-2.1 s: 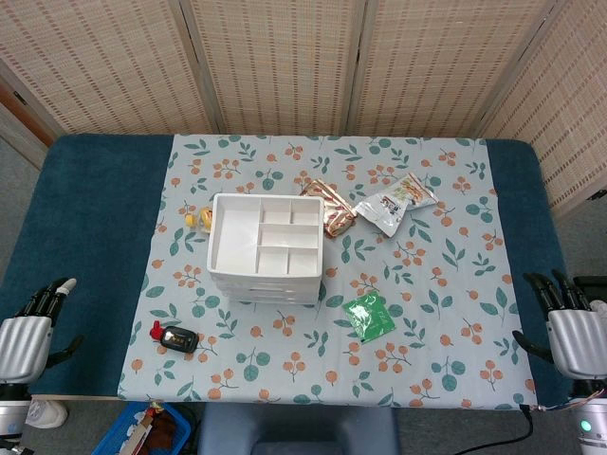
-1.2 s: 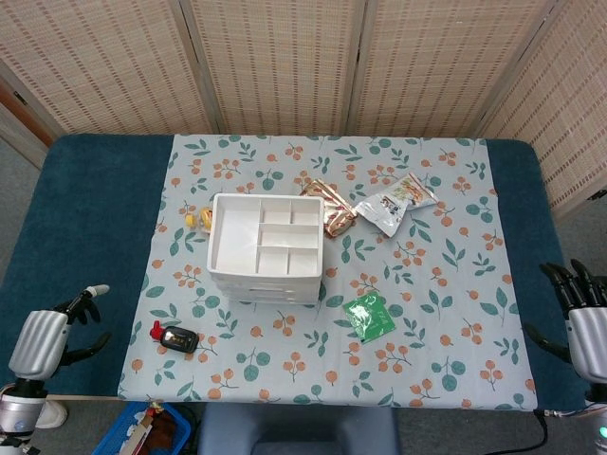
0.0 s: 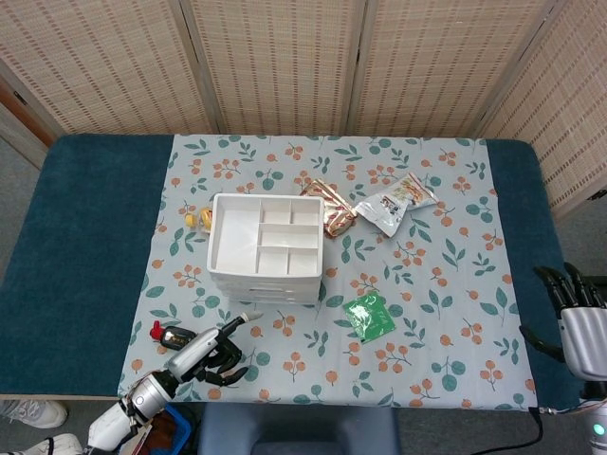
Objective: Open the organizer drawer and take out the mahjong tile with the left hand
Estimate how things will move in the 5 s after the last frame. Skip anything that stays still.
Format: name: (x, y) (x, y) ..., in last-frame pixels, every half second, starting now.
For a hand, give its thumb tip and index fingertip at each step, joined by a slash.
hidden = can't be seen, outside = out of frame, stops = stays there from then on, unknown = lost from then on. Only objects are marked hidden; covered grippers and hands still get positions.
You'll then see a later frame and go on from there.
left robot hand: (247, 369)/(261, 314) (269, 357)/(276, 302) (280, 348)/(276, 298) (277, 342)/(274, 293) (276, 338)/(276, 289) (279, 331)/(279, 286) (280, 327)/(281, 288) (278, 327)/(280, 291) (272, 339)/(275, 299) (254, 349)/(258, 302) (233, 339)/(243, 296)

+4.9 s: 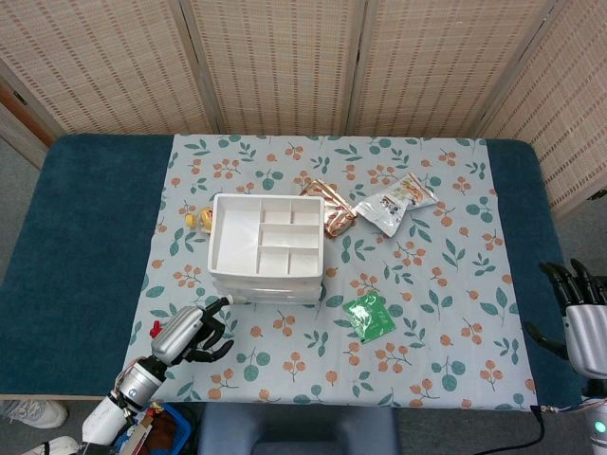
clear plastic drawer: (267, 258) (267, 258) (267, 258) (267, 264) (266, 277) (265, 289) (264, 299) (264, 302) stops
white mahjong tile: hidden hidden hidden (250, 279) (249, 284) (247, 294) (247, 301) (247, 306) stops
wooden stick: hidden hidden hidden (293, 275) (291, 282) (289, 293) (287, 301) (287, 305) stops
small black cap: hidden hidden hidden hidden hidden (304, 290) (304, 294) (304, 296) (301, 309) stops
left robot hand: (232, 342)/(243, 300) (234, 327)/(245, 284) (238, 324)/(245, 286) (240, 324)/(245, 291) (238, 330)/(243, 300) (235, 341)/(241, 310) (235, 350)/(241, 318) (234, 355)/(240, 322) (228, 356)/(245, 312) (212, 341)/(231, 305) (219, 317)/(234, 299)
right robot hand: (525, 323)/(541, 264) (526, 325)/(542, 266) (528, 327)/(545, 269) (529, 328)/(546, 270) (529, 329)/(546, 271) (528, 329)/(545, 271) (528, 328)/(545, 271) (528, 327)/(546, 270) (532, 324)/(551, 265) (540, 316)/(561, 256) (545, 315)/(567, 252)

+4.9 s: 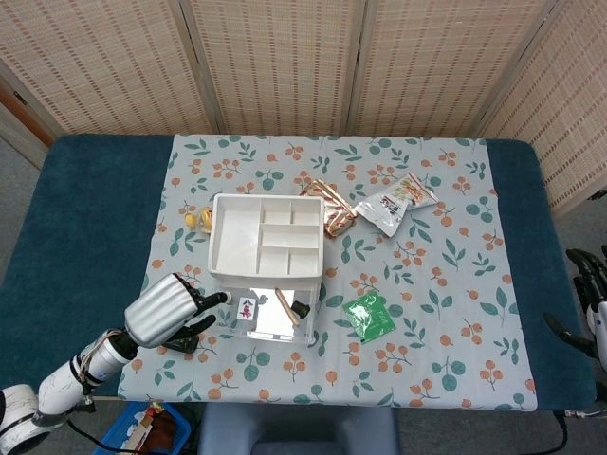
white mahjong tile: (247, 309) (247, 309) hidden hidden hidden hidden hidden hidden hidden (219, 289) (193, 293)
left robot hand: (214, 318)/(229, 299) (236, 315)/(254, 303) (247, 316)/(267, 305) (247, 319)/(268, 310) (246, 321)/(268, 313) (248, 321)/(270, 315) (250, 321)/(271, 316) (252, 322)/(272, 318) (251, 319)/(272, 315) (230, 308)/(250, 302) (190, 305)/(208, 294)
right robot hand: (544, 315)/(567, 251) (546, 317)/(569, 254) (549, 319)/(571, 256) (549, 319)/(572, 257) (550, 319)/(573, 258) (551, 319)/(575, 258) (552, 319)/(577, 258) (555, 320)/(579, 258) (555, 320)/(580, 258) (552, 318)/(577, 257) (545, 317)/(570, 255)

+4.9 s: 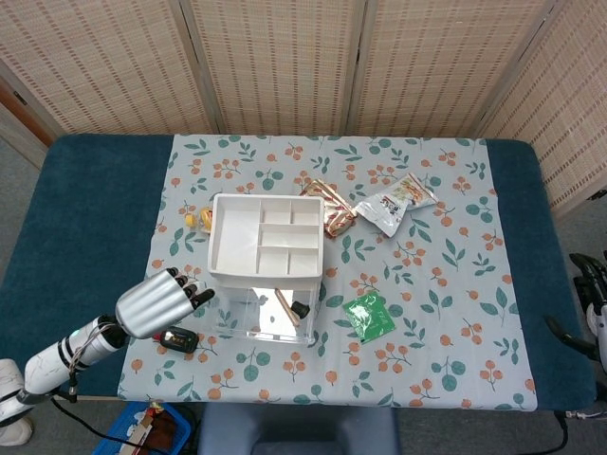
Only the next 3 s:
white mahjong tile: (197, 290) (177, 307) (180, 304) (187, 312) (199, 311) (208, 315) (211, 318)
left robot hand: (194, 302)/(212, 294) (173, 314)/(189, 296) (175, 313)/(192, 289) (183, 321)/(198, 295) (190, 323)/(206, 295) (180, 315)/(193, 284) (133, 308)/(137, 268)
right robot hand: (546, 317)/(571, 255) (542, 317)/(566, 256) (542, 318)/(565, 256) (544, 318)/(568, 256) (544, 318)/(568, 256) (543, 320)/(566, 257) (531, 326)/(548, 265)

